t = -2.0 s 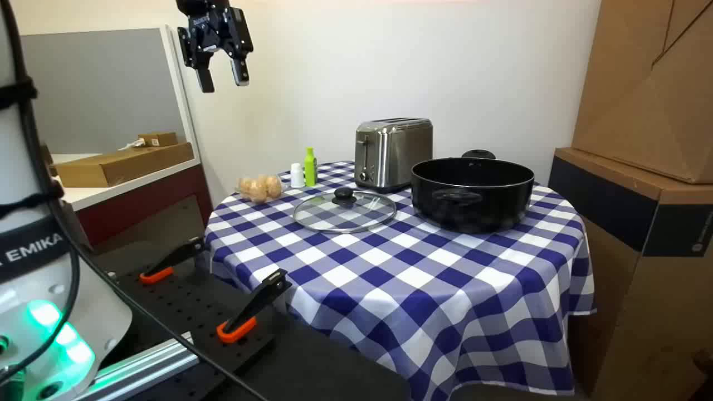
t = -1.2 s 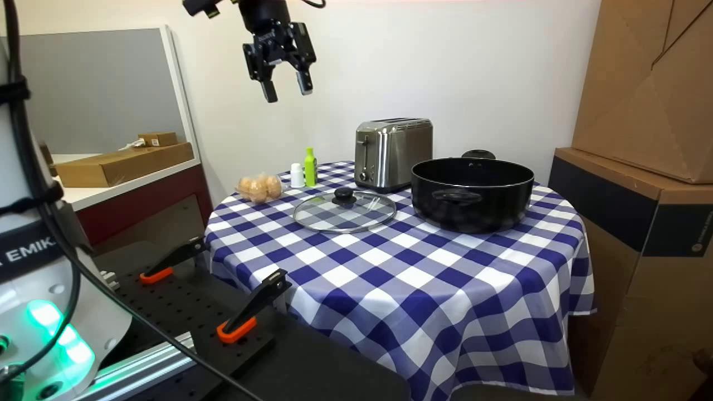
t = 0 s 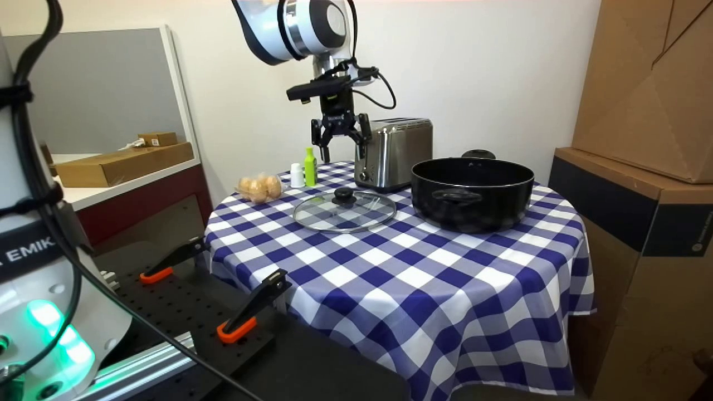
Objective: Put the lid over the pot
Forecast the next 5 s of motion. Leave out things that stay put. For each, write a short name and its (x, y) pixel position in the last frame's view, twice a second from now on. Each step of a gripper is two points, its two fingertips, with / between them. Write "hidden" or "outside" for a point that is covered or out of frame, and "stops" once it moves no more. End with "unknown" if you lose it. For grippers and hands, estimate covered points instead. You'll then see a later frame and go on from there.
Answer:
gripper: (360, 161)/(329, 163) (357, 185)/(325, 186) (364, 191)/(332, 193) (353, 198)/(332, 199) (353, 196)/(334, 197) (368, 171)/(347, 171) (376, 138)/(354, 140) (368, 150)/(339, 152) (370, 170)/(342, 171) (365, 185)/(338, 186) (361, 199)/(336, 200)

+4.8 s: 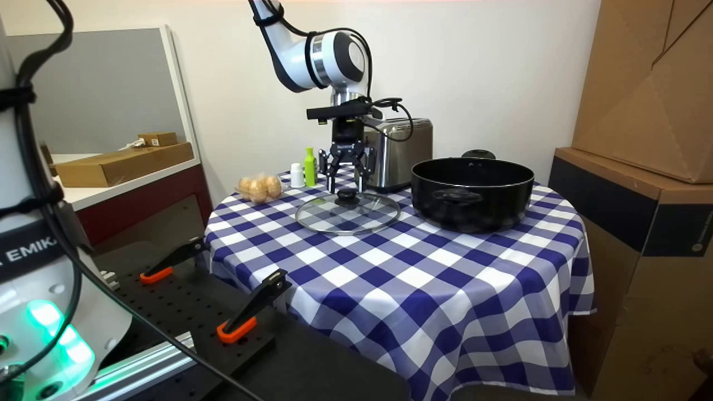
glass lid with black knob: (348, 212) (351, 211) (349, 205) (340, 183) (353, 147) (398, 123) (450, 109) (473, 112) (469, 139) (460, 163) (465, 165)
gripper: (362, 193)/(335, 194) (359, 201)/(341, 201) (358, 199)/(340, 199) (350, 172)/(331, 173) (356, 132)/(334, 133) (409, 107)/(384, 110) (459, 92)/(433, 97) (481, 96)/(457, 103) (475, 127)/(453, 133) (467, 151)/(446, 154) (467, 153)/(447, 155)

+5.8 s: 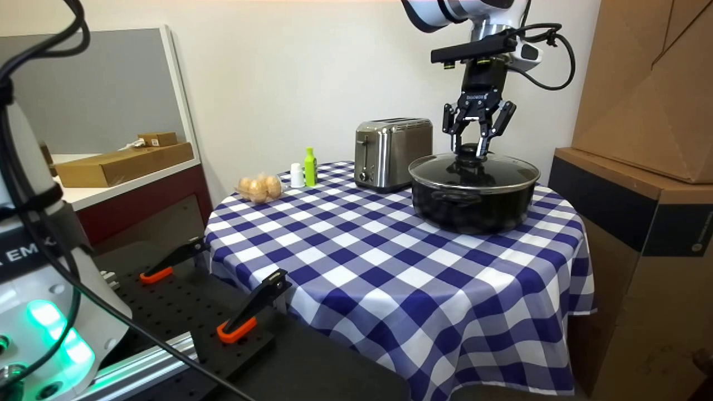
gripper: (479, 159)/(458, 158) (480, 159)/(458, 157) (482, 157)/(461, 156) (484, 154)/(462, 153) (476, 153)/(454, 152) (478, 155)/(456, 154) (481, 158)/(459, 157) (484, 159)/(461, 159) (480, 159)/(456, 161) (477, 154)/(451, 159) (479, 135)/(438, 144)

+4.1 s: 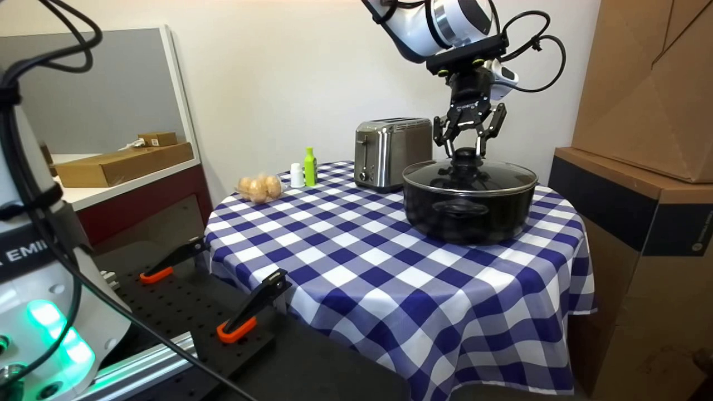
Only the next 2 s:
gripper: (479, 159)/(455, 162) (479, 151)/(448, 157) (470, 128)/(432, 136) (435, 119)/(405, 126) (399, 125)/(367, 132)

